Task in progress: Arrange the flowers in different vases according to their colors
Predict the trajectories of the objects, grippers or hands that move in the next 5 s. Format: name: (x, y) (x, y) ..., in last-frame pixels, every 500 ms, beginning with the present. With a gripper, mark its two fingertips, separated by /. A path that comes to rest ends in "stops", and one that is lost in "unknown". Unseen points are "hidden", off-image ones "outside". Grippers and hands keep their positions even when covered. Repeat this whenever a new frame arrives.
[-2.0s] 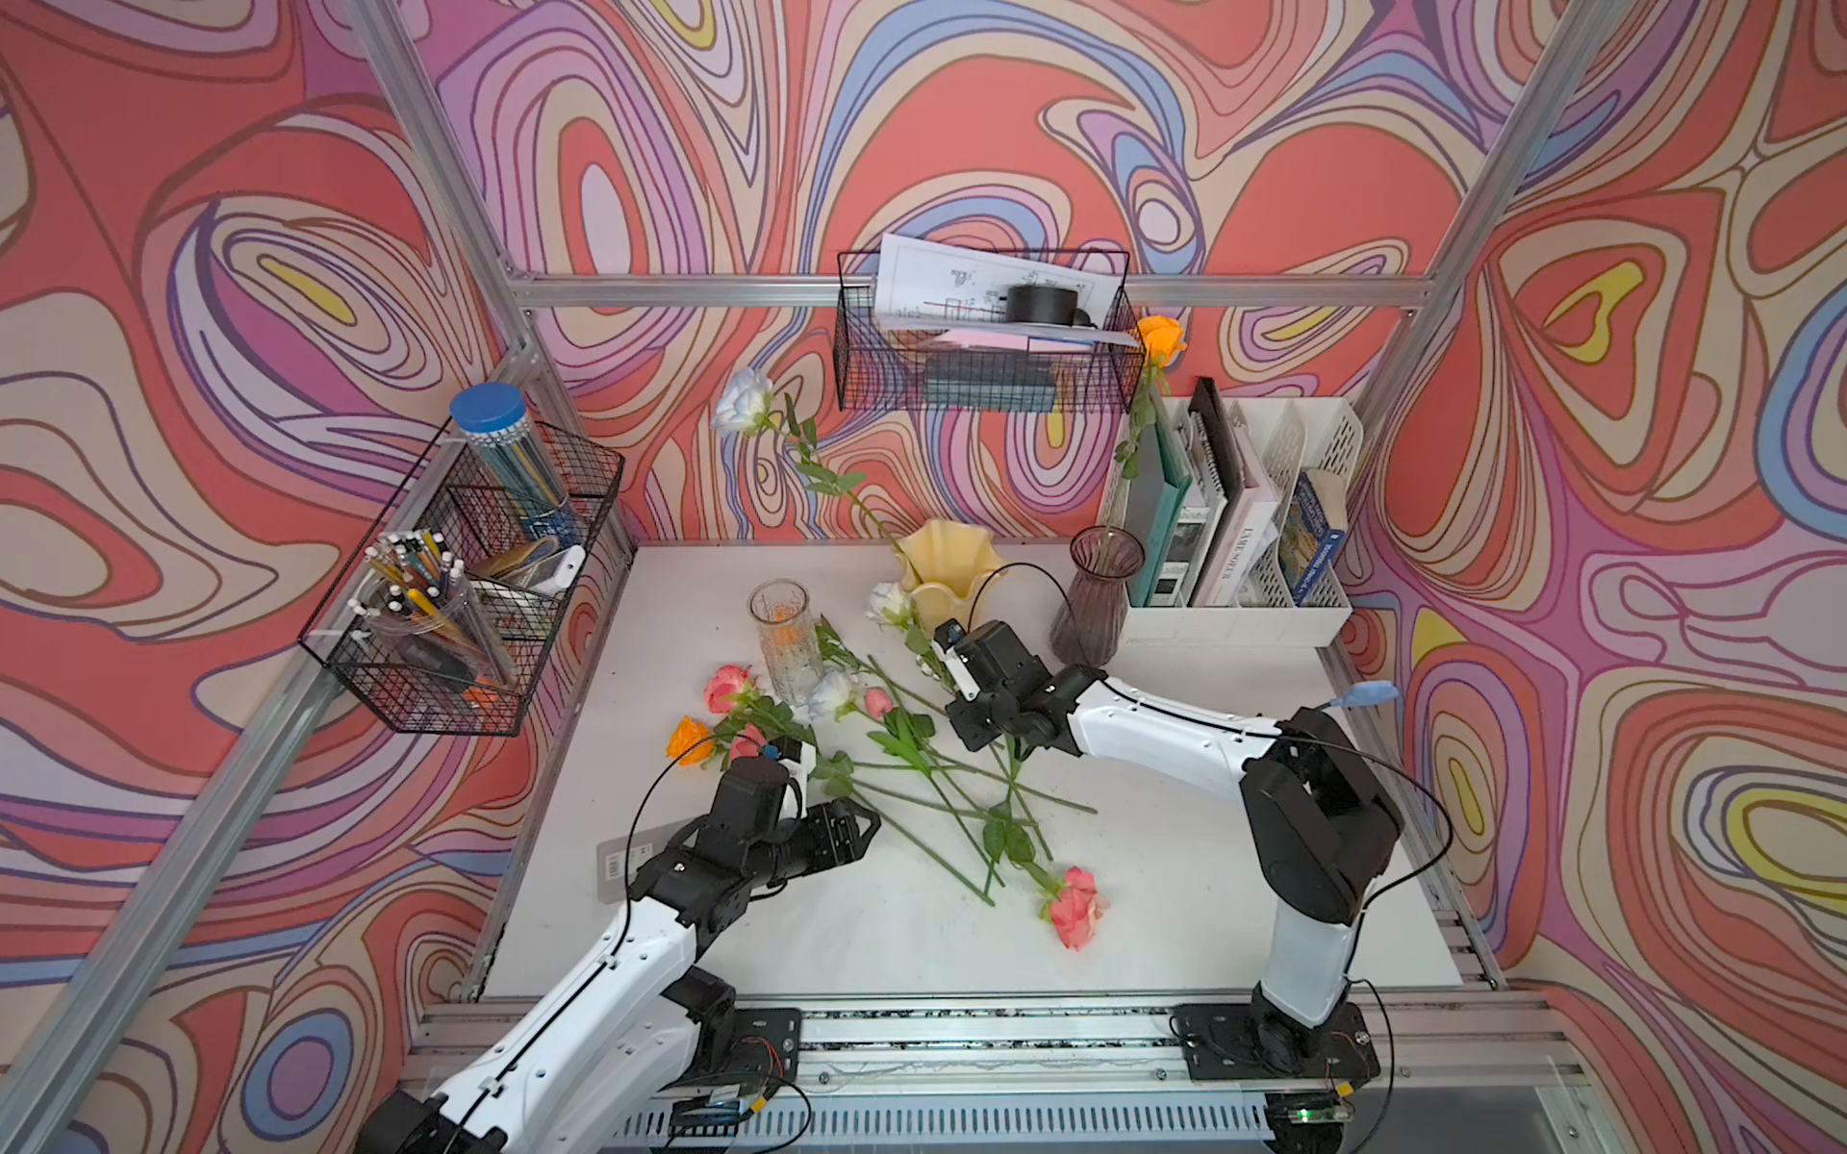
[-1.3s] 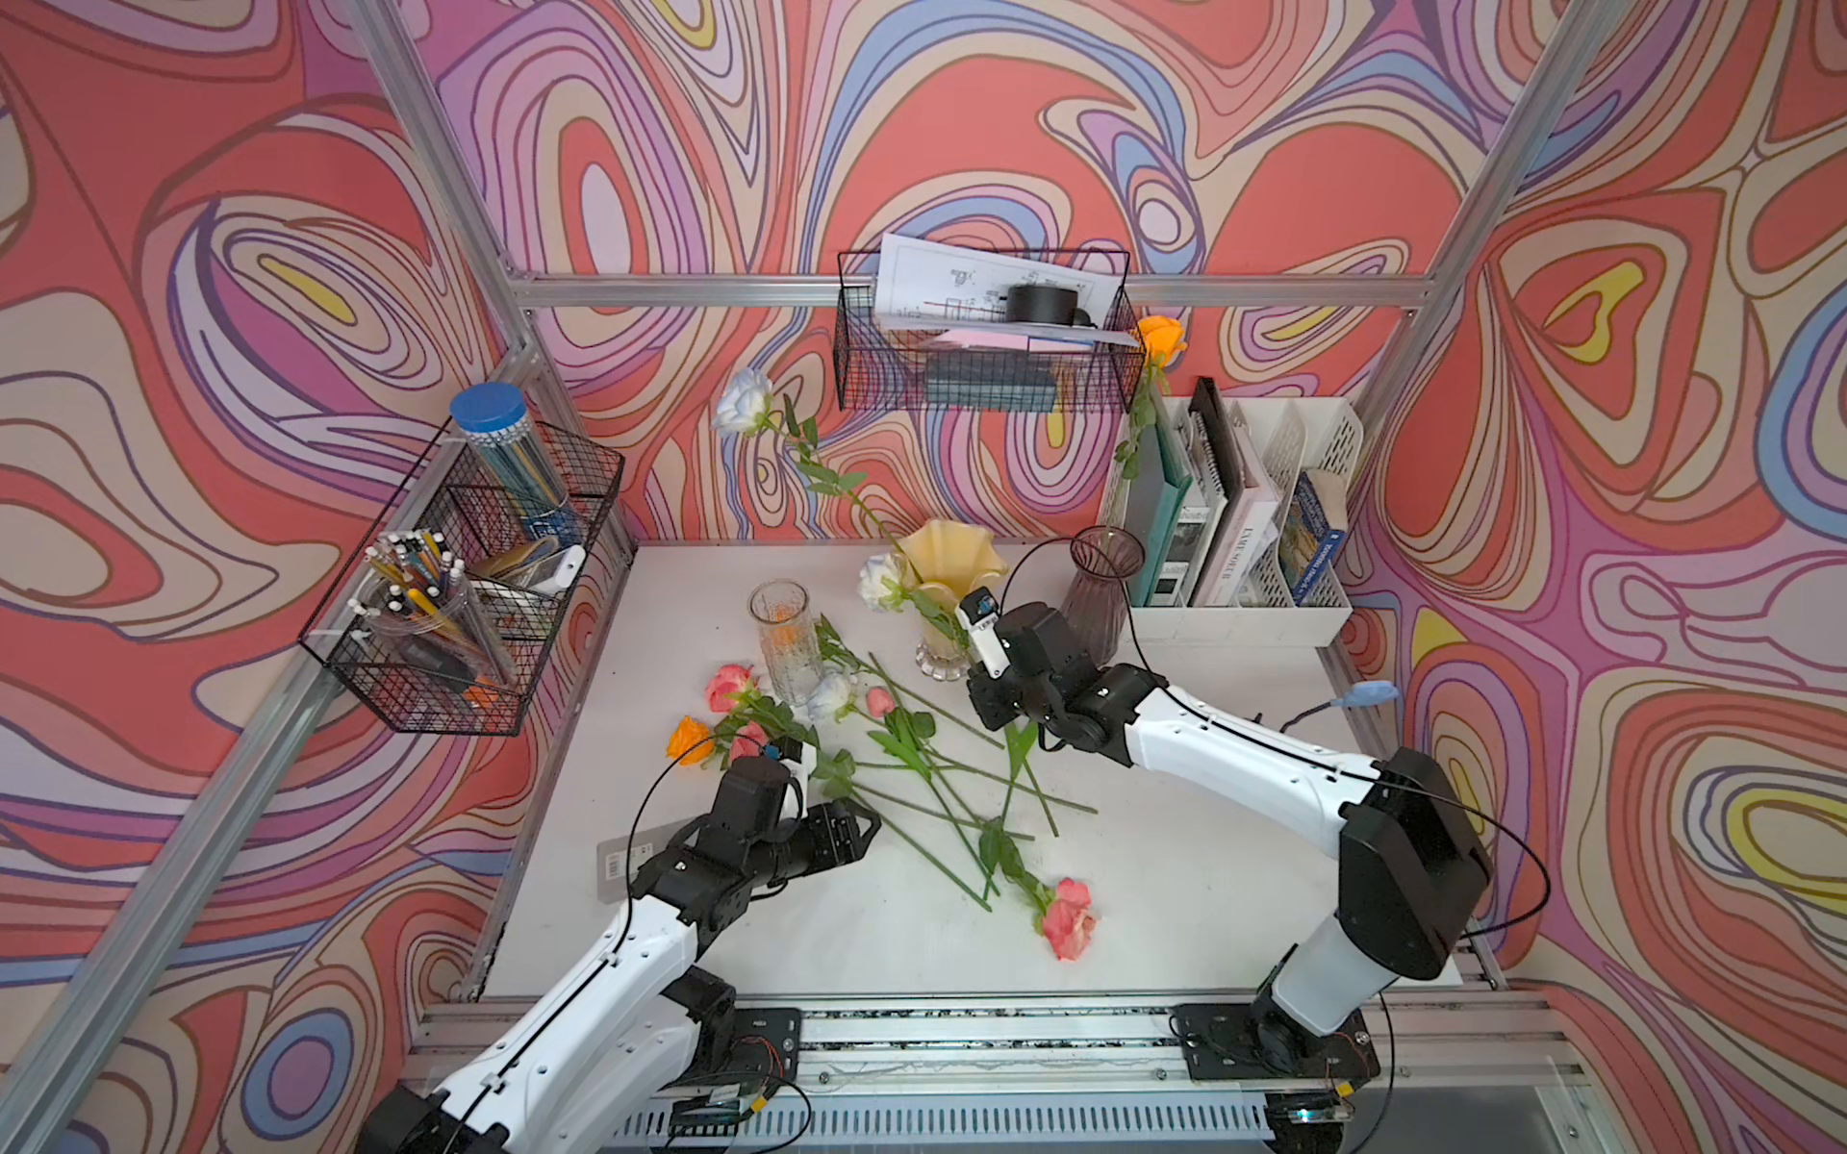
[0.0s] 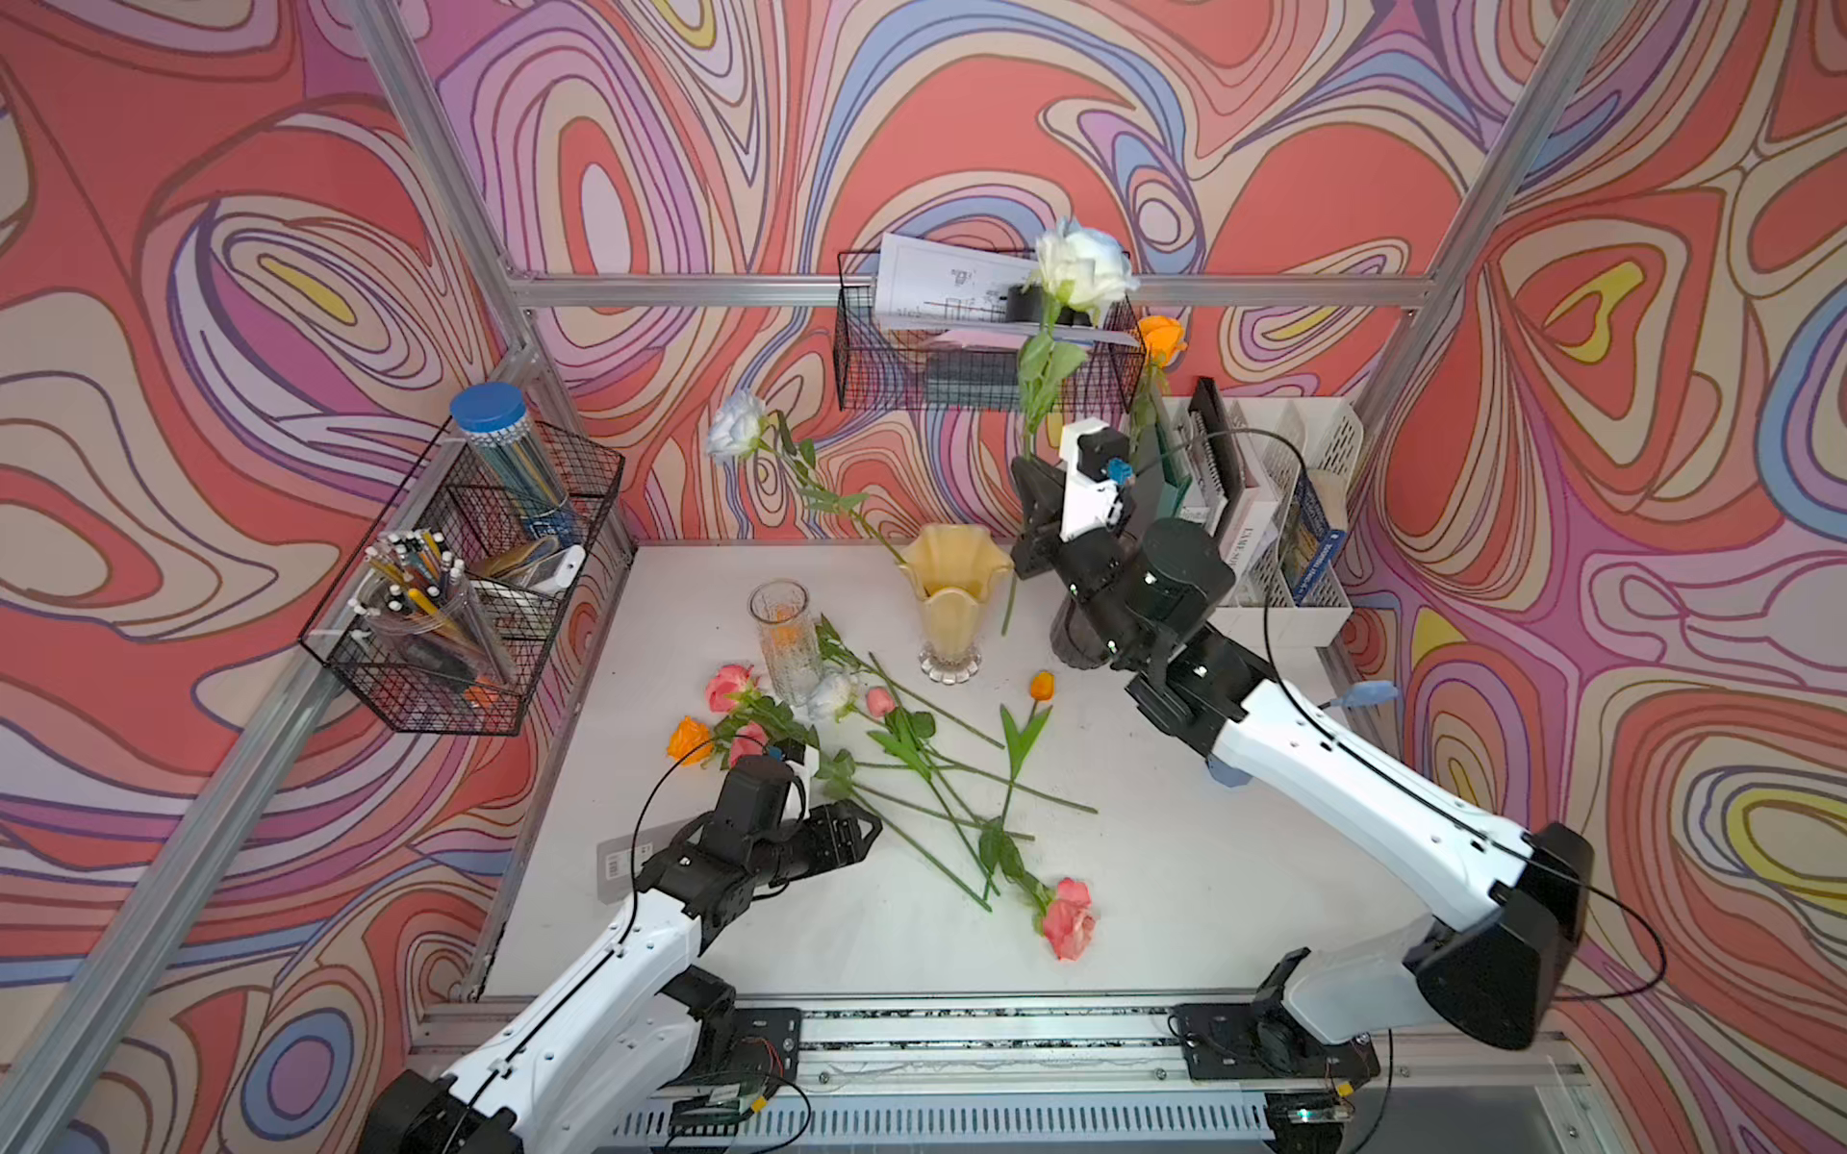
white rose: (1056, 340) (961, 342) (958, 448) stops
robot's left gripper: (838, 838)/(879, 824) (838, 839)/(879, 825) (839, 841)/(880, 827) (839, 838)/(880, 824) (835, 834)/(876, 820) (827, 816)/(869, 804) (903, 779)/(946, 792) (881, 796)/(927, 816) (781, 779)/(831, 770) stops
robot's right gripper: (1020, 462)/(1025, 460) (946, 430)/(951, 429) (929, 494)/(992, 472) (999, 568)/(1056, 552) (1003, 719)/(1022, 706) (979, 732)/(995, 719) (1000, 716)/(1017, 706) (1000, 726)/(1016, 716) (933, 816)/(943, 805) (896, 847)/(901, 842) (892, 844)/(900, 837)

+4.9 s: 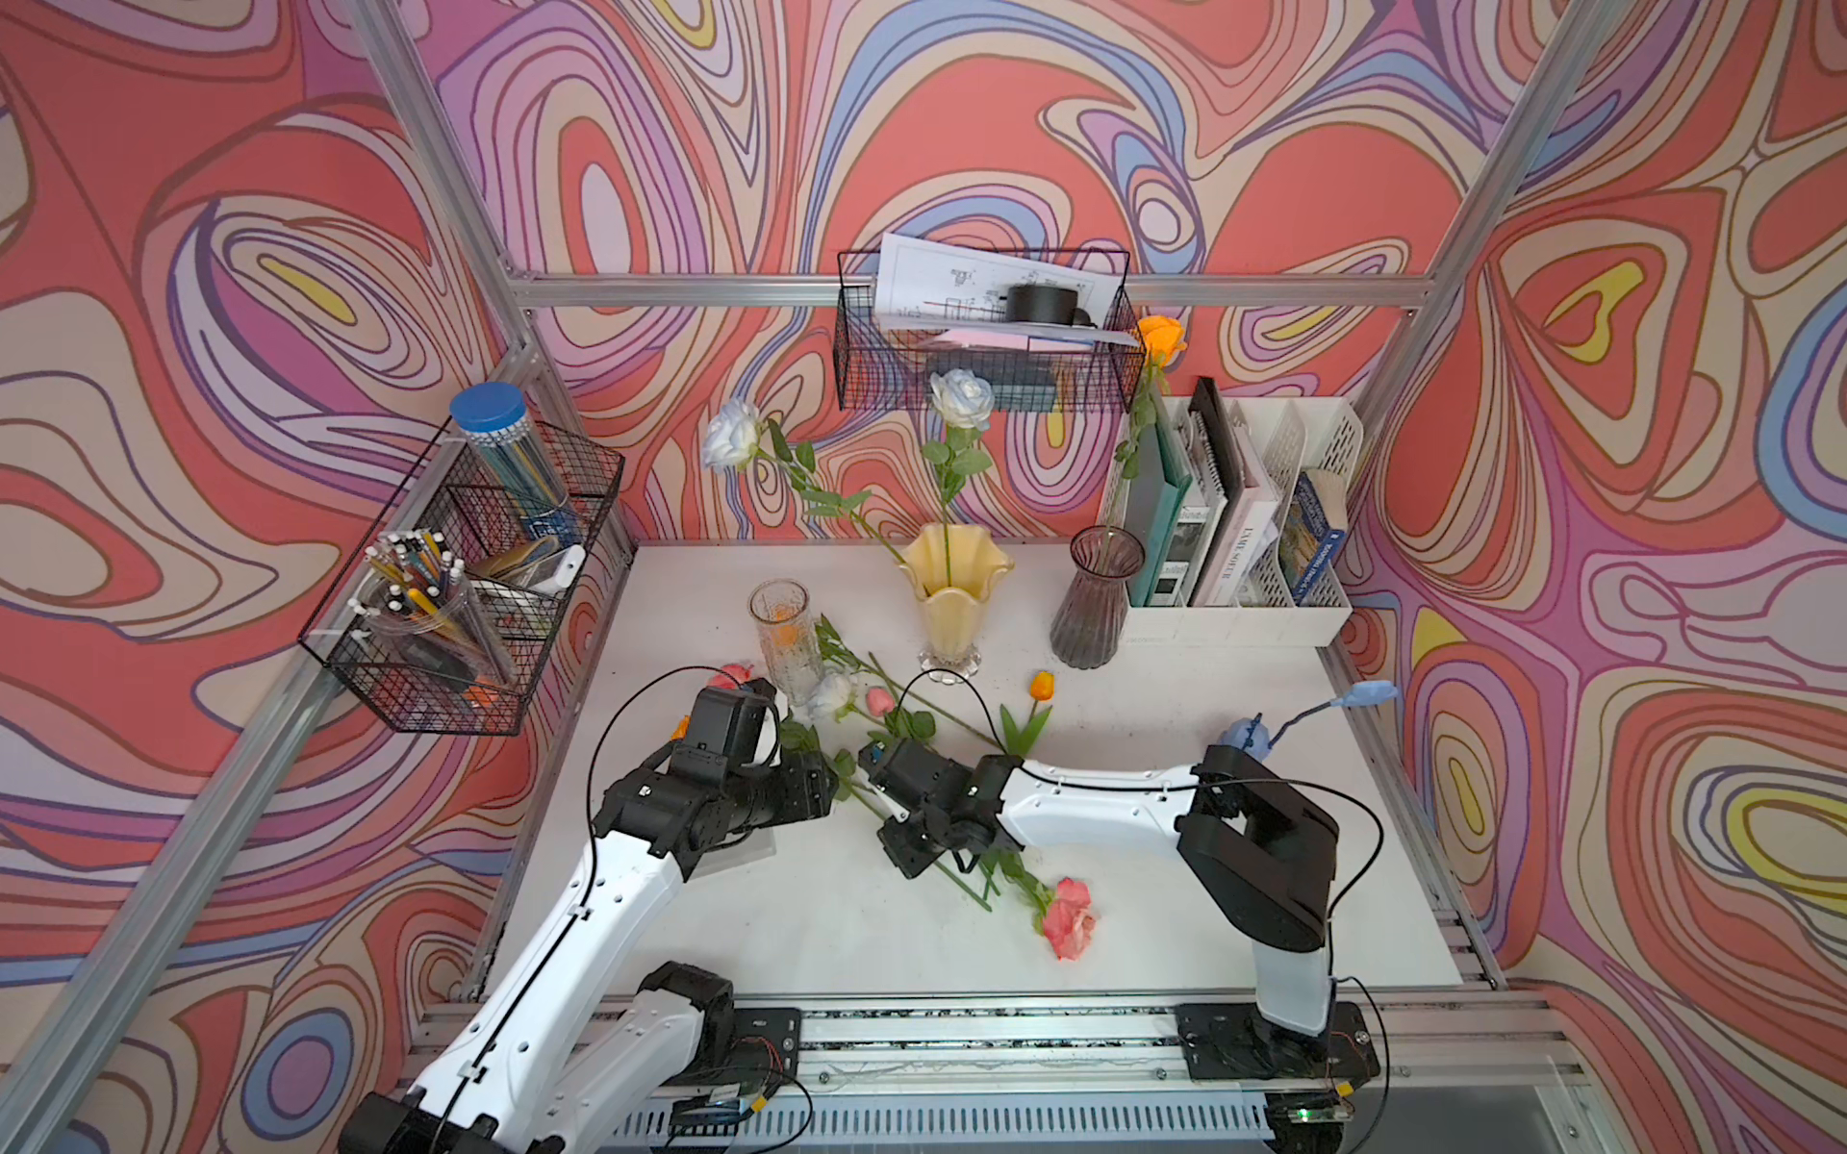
pink rose: (797, 739) (797, 739) (797, 739) (801, 735) (805, 733) (739, 710) (735, 679) (728, 640) (723, 601) (718, 558) (714, 516)
robot's left gripper: (788, 790)/(836, 781) (788, 790)/(836, 781) (789, 788)/(836, 779) (789, 788)/(837, 779) (787, 784)/(835, 776) (793, 774)/(840, 766) (789, 729)/(835, 724) (800, 787)/(839, 766) (792, 779)/(829, 751) (816, 733)/(827, 724) (818, 693)/(822, 691)
robot's right gripper: (893, 844)/(900, 838) (893, 842)/(900, 836) (895, 832)/(906, 823) (895, 838)/(909, 827) (892, 832)/(895, 829) (852, 819)/(854, 816) (851, 789)/(853, 786) (862, 760)/(864, 757) (856, 768)/(858, 764) (846, 778)/(849, 774) (836, 789)/(869, 752)

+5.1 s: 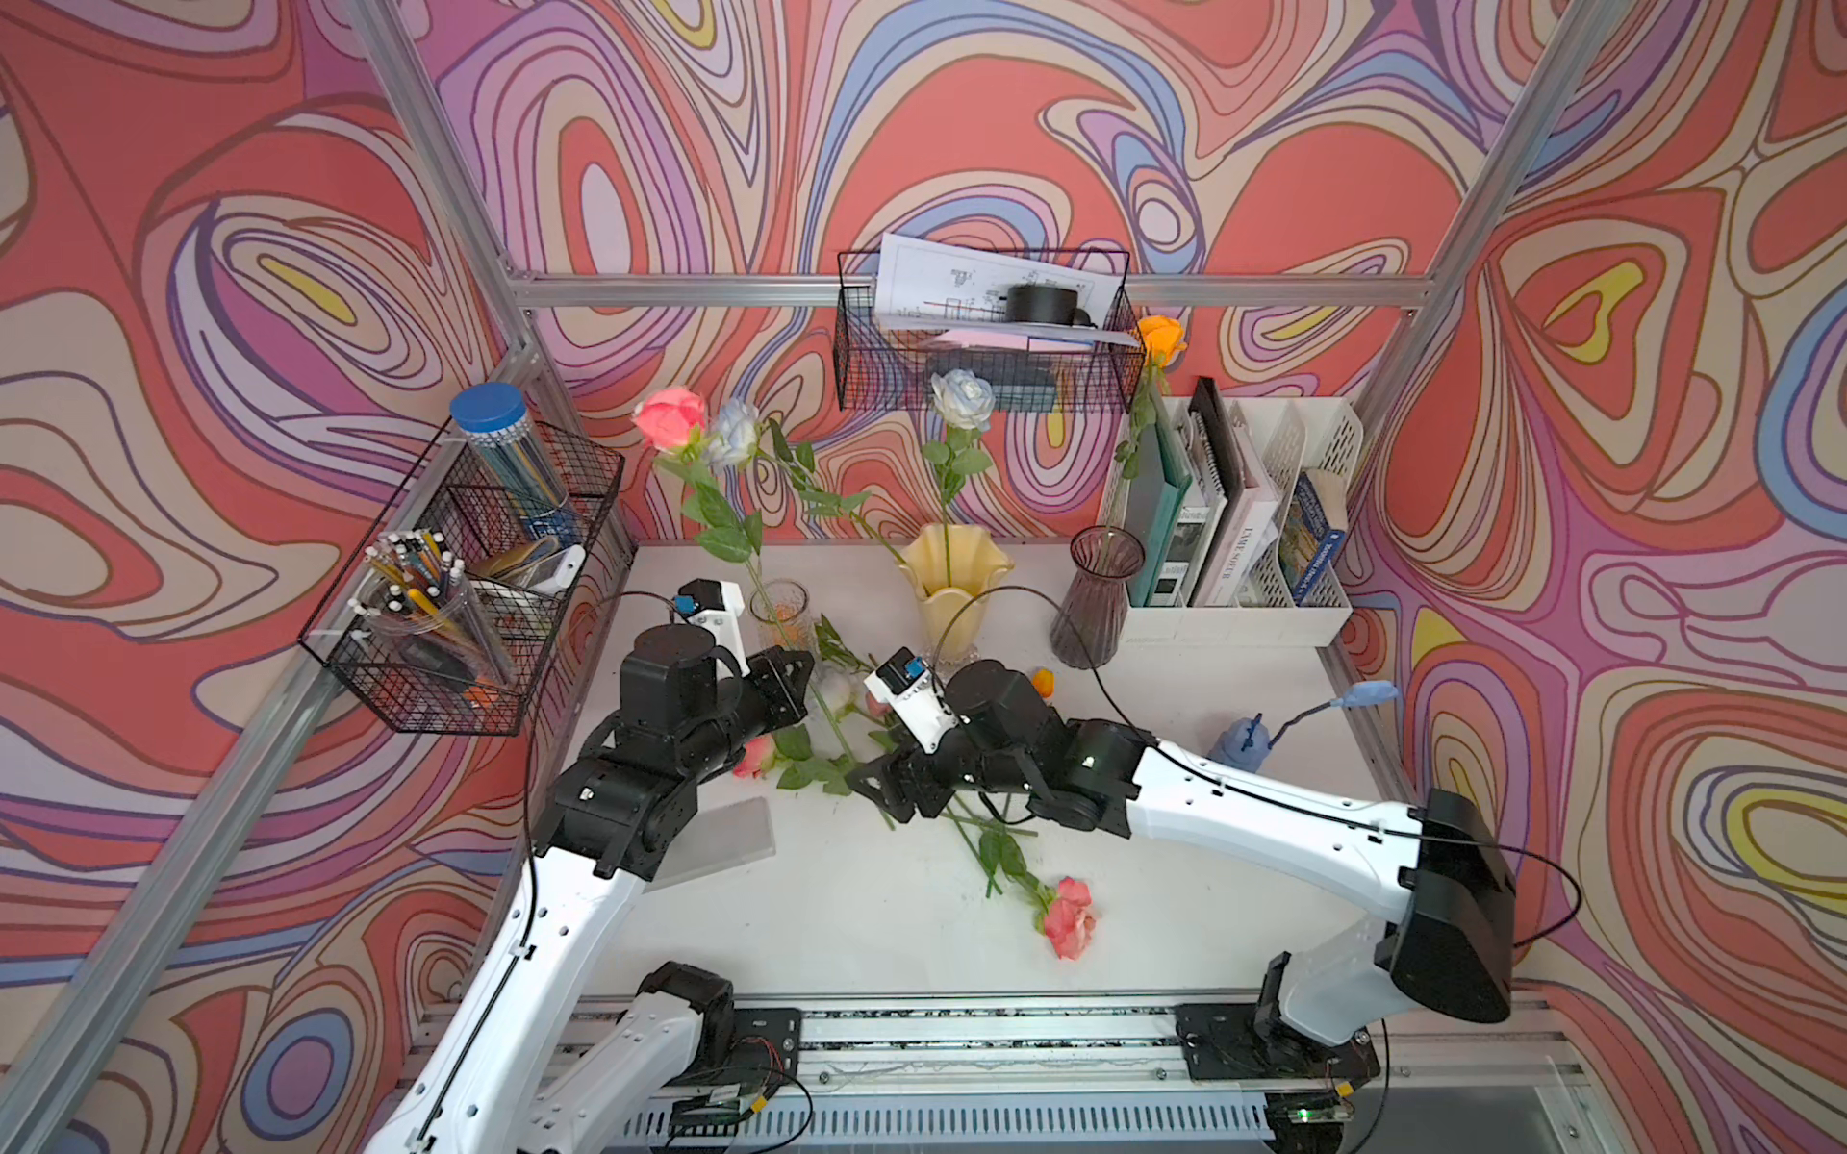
pink rose: (713, 505) (663, 345) (670, 318) (679, 342) (698, 418) (716, 486) (735, 463) (782, 450) stops
robot's left gripper: (805, 659)/(809, 657) (731, 523)/(737, 522) (717, 461)/(723, 460) (739, 491)/(744, 490) (707, 502)/(762, 495) (725, 534)/(791, 536) (793, 736)/(844, 722) (838, 884)/(882, 851) (853, 869)/(886, 816) (865, 849)/(891, 799) (883, 828)/(903, 791)
robot's right gripper: (852, 776)/(891, 733) (971, 718)/(1025, 678) (993, 720)/(1048, 687) (999, 712)/(1053, 684) (993, 713)/(1045, 684) (1004, 706)/(1058, 683) (1067, 683)/(1123, 684) (1061, 699)/(1116, 702) (1059, 707)/(1113, 709) stops

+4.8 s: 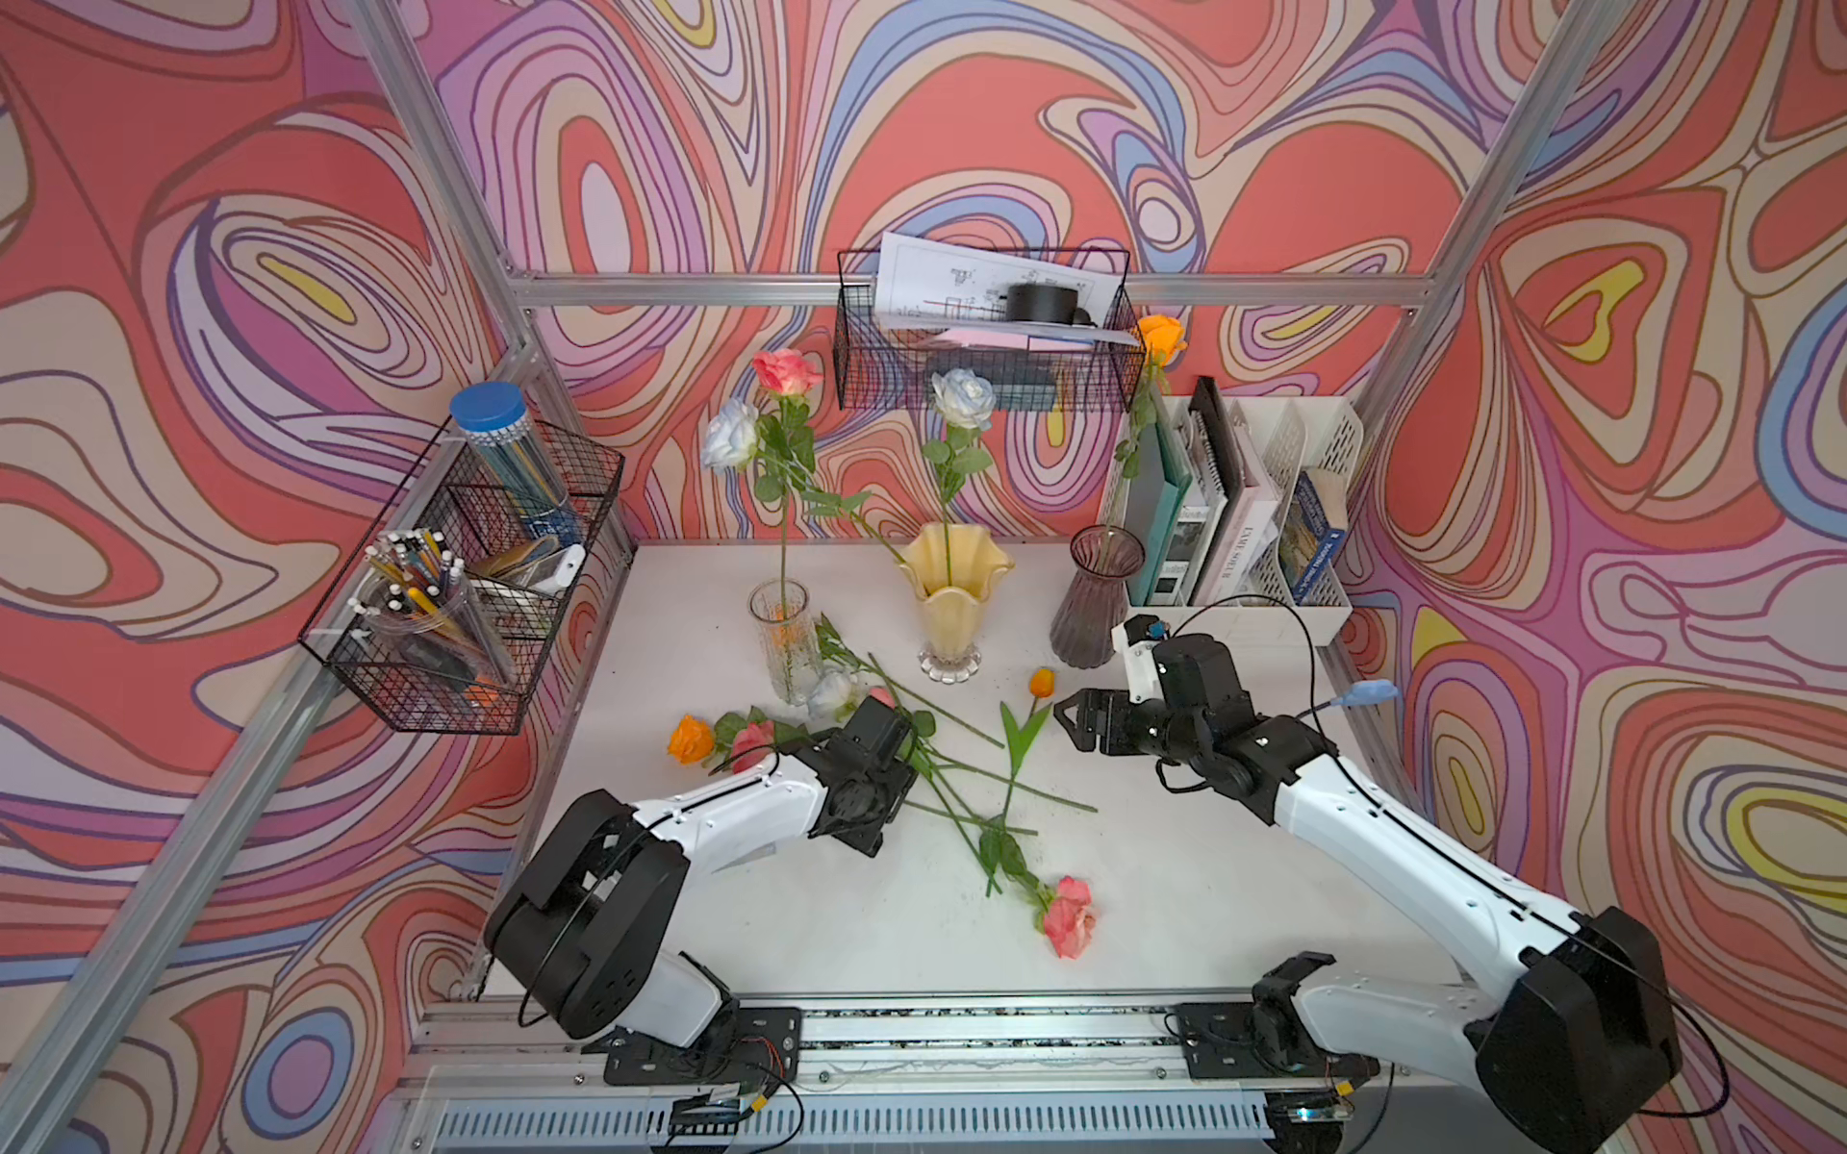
pink rose: (817, 770) (816, 769) (802, 756) (751, 718) (672, 592) (736, 389) (757, 391) (759, 447) (771, 456) (779, 511) (780, 512)
robot's left gripper: (878, 833)/(903, 785) (889, 817)/(896, 804) (874, 805)/(876, 801) (816, 790)/(819, 786) (750, 707)/(754, 704) (785, 507)/(791, 506) (727, 467)/(732, 466) (747, 534)/(772, 530) (709, 533)/(774, 522) (714, 554)/(783, 544) (704, 586)/(790, 571)

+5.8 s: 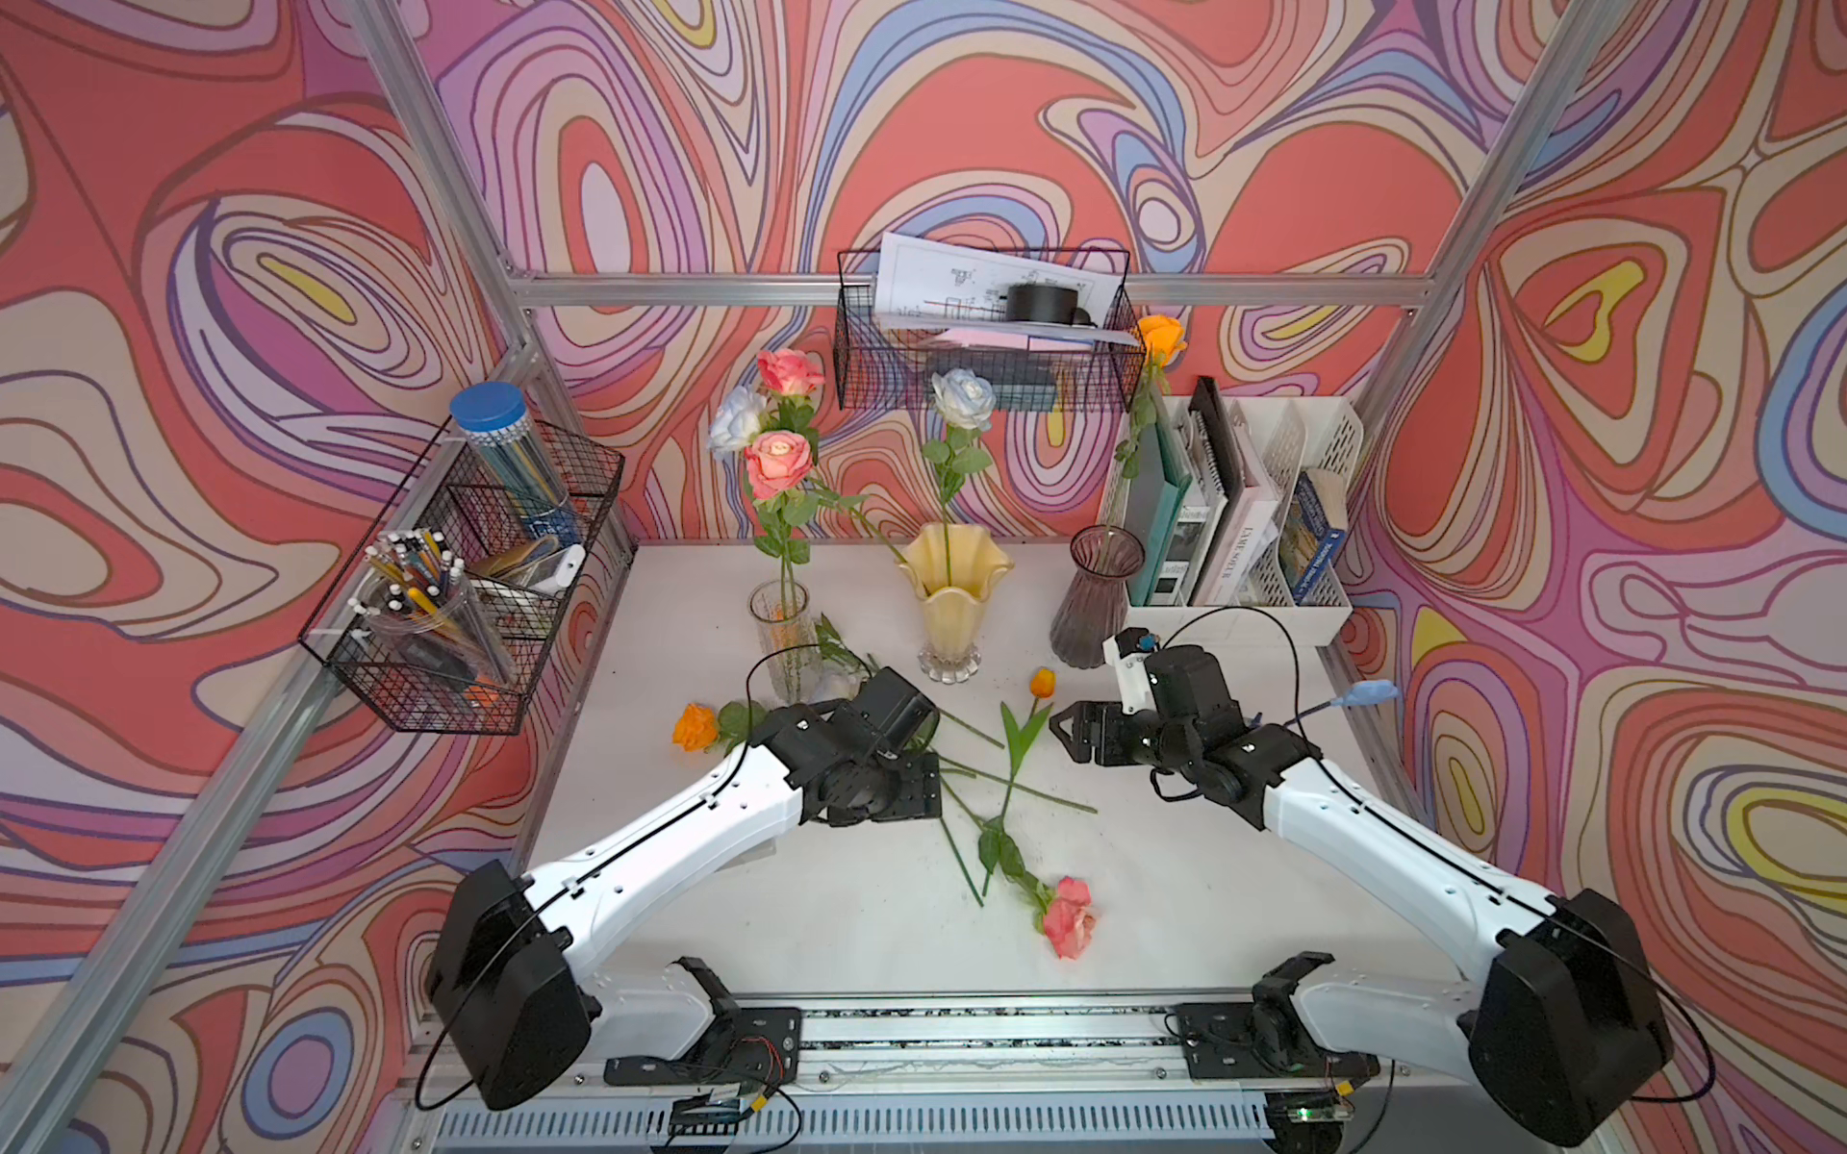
pink tulip: (912, 759) (912, 759) (912, 759) (914, 759) (920, 733) (956, 607) (1039, 387) (926, 329) (747, 366) (630, 404) (611, 429)
robot's left gripper: (872, 802)/(935, 795) (913, 834)/(958, 824) (934, 829)/(964, 823) (946, 829)/(948, 829) (918, 810)/(921, 809) (928, 750)/(933, 751) (1000, 504)/(1004, 506) (902, 448)/(907, 449) (754, 479)/(758, 479) (642, 507)/(647, 506) (672, 521)/(676, 520)

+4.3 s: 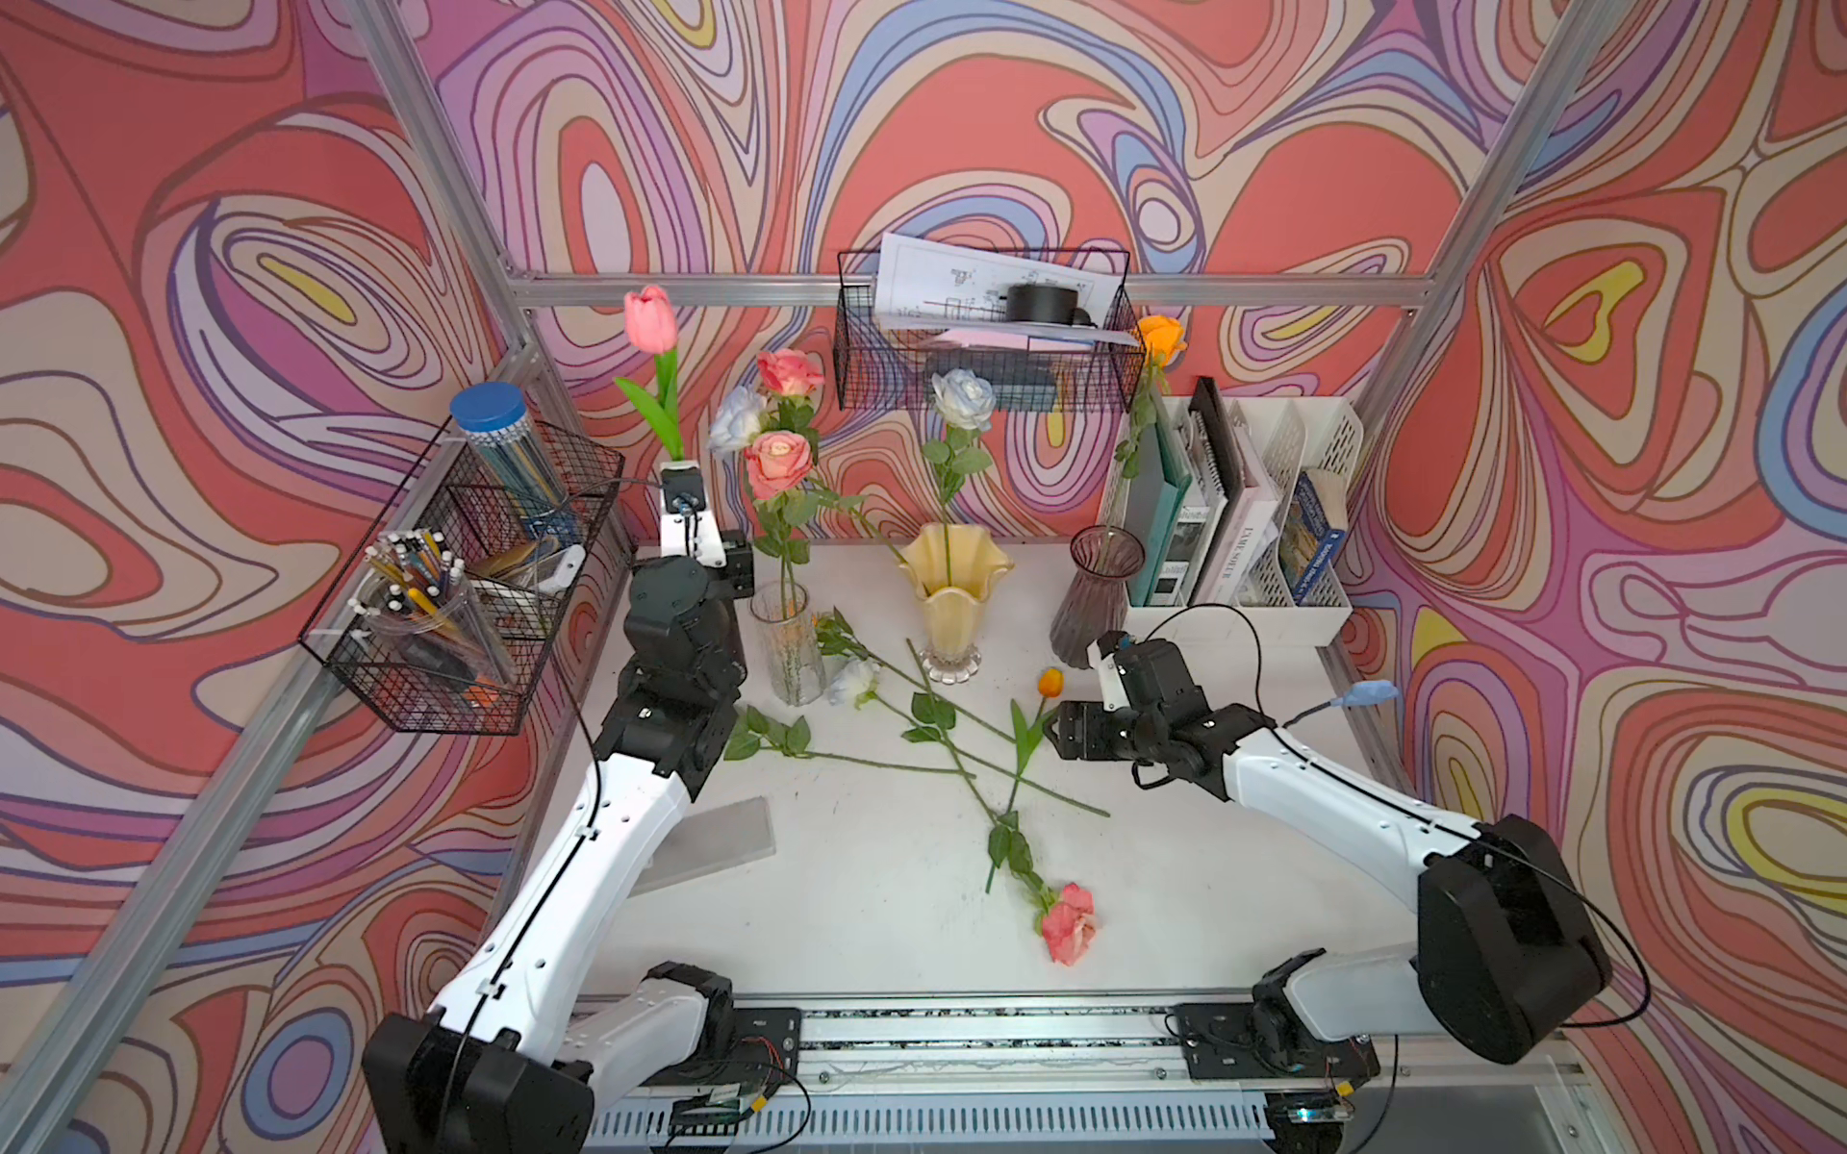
pink tulip: (658, 392) (589, 421) (643, 441) (650, 446) (656, 444) (697, 484) (741, 548) (748, 560) stops
robot's left gripper: (683, 503)/(688, 503) (652, 518)/(656, 517) (700, 526)/(704, 525) (716, 530)/(720, 529) (723, 529)/(726, 528) (757, 547)/(760, 546) (760, 568)/(794, 564) (707, 557)/(771, 548) (735, 591)/(804, 586) (706, 625)/(777, 620) (707, 636)/(778, 632)
robot's right gripper: (1049, 727)/(1100, 727) (1046, 731)/(1097, 730) (1043, 727)/(1094, 725) (1042, 727)/(1092, 725) (1042, 727)/(1092, 725) (1041, 727)/(1092, 725) (1041, 727)/(1092, 725) (1006, 673)/(1054, 662) (888, 583)/(935, 559) (865, 564)/(911, 541) (887, 555)/(898, 549)

